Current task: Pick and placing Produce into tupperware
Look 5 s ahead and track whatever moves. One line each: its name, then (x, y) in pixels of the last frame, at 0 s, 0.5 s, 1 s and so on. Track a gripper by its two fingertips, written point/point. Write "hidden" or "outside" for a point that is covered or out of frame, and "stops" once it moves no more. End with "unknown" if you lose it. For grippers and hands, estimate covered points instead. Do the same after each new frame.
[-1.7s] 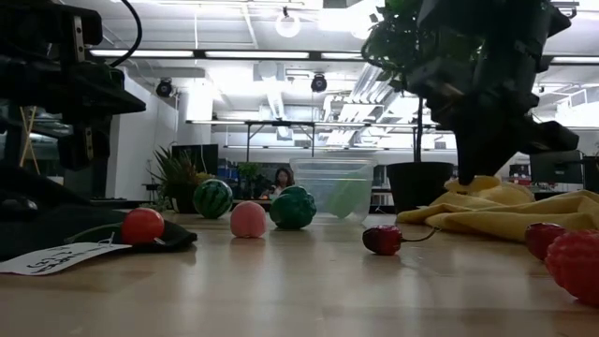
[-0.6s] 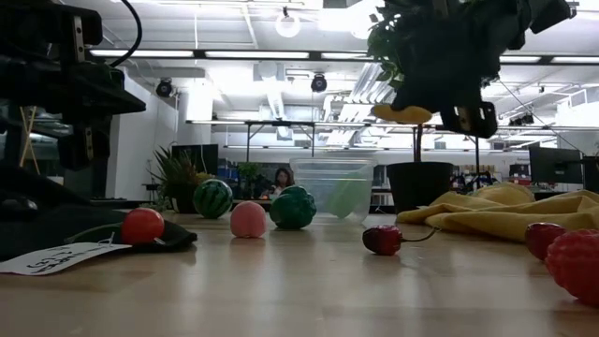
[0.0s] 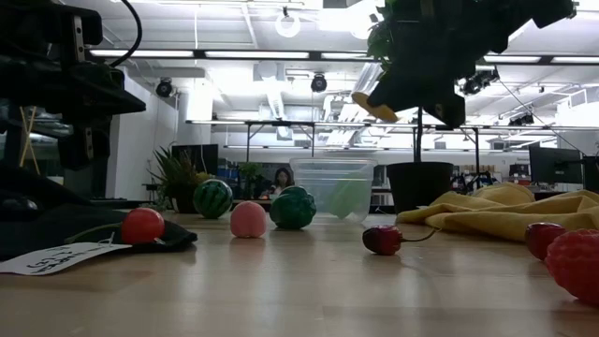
yellow toy vegetable: (375, 107) (356, 102) (334, 111) (319, 125) (320, 134) (326, 142) (325, 149) (322, 154) stops
robot's right gripper: (368, 105)/(370, 110) (350, 95)/(352, 98) (326, 110)/(328, 112) (316, 128)/(318, 129) (315, 132)/(318, 132) (324, 144)/(327, 144) (323, 152)/(327, 151) (321, 158)/(324, 157) stops

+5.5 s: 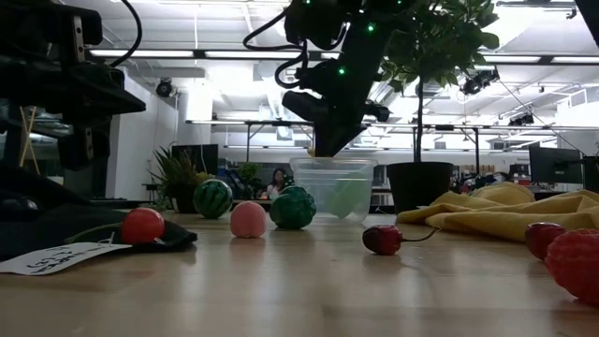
yellow toy vegetable: (323, 155) (317, 202) (314, 213) stops
robot's right gripper: (317, 161)/(323, 161) (317, 161)/(324, 161) (315, 155)/(321, 155) (319, 143)/(326, 143) (318, 98)/(325, 101) (292, 16)/(299, 29) outside outside outside/(505, 23) (519, 92)/(525, 104) (517, 141)/(533, 157)

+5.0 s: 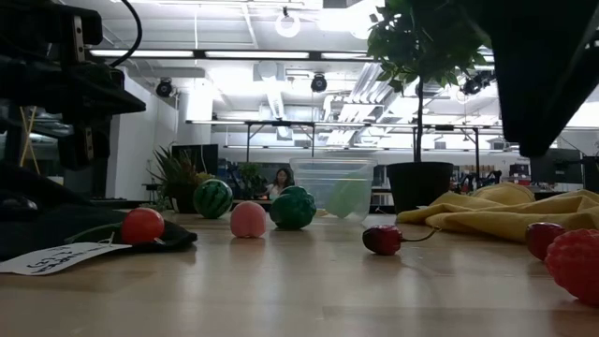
robot's right gripper: (517, 141)/(533, 157) (557, 183)/(571, 191) (540, 207)/(560, 211) (521, 208)/(561, 213) (517, 207)/(572, 214) (520, 221)/(580, 226) (514, 239)/(574, 244) (510, 248)/(569, 251) (520, 259)/(582, 261) (532, 259)/(569, 260) (536, 259)/(565, 260)

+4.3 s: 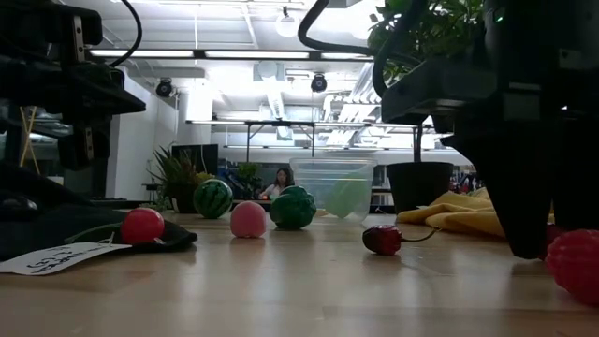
dark red cherry: (551, 242) (554, 243) (557, 243) (556, 242) (549, 210) (535, 178) (517, 133) (493, 68) (476, 11) hidden (457, 7)
robot's right gripper: (526, 259)/(575, 261) (536, 259)/(565, 260) (536, 259)/(565, 260) (533, 256)/(561, 257) (527, 224)/(554, 226) (506, 196)/(532, 200) (494, 140)/(517, 147) (477, 73)/(497, 84) (459, 4)/(474, 21) outside outside/(463, 13)

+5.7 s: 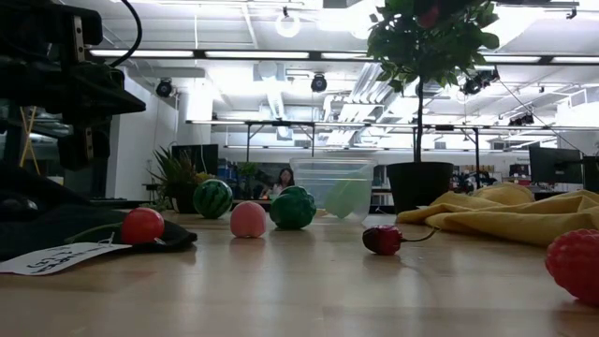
dark red cherry: (427, 16) (403, 37) (375, 62) (354, 86) (341, 109) (331, 127) (325, 142) (322, 152) (322, 152) (316, 212) (315, 212)
robot's right gripper: (416, 16)/(424, 27) (394, 36)/(403, 43) (361, 66)/(371, 71) (337, 93)/(348, 97) (328, 114)/(339, 117) (321, 132)/(331, 134) (316, 146)/(326, 148) (313, 155)/(323, 156) (313, 156)/(323, 157) (311, 156)/(325, 157) (309, 139)/(322, 142)

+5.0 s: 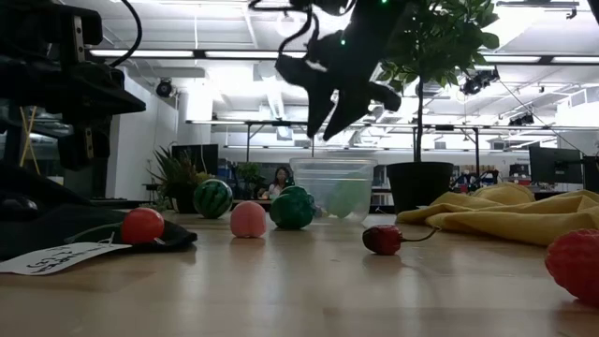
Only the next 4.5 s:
robot's right gripper: (309, 139)/(322, 142) (305, 108)/(319, 115) (298, 60)/(312, 75) (315, 9)/(322, 24) outside outside outside outside/(532, 11) (568, 21)/(561, 60) (556, 80)/(570, 110)

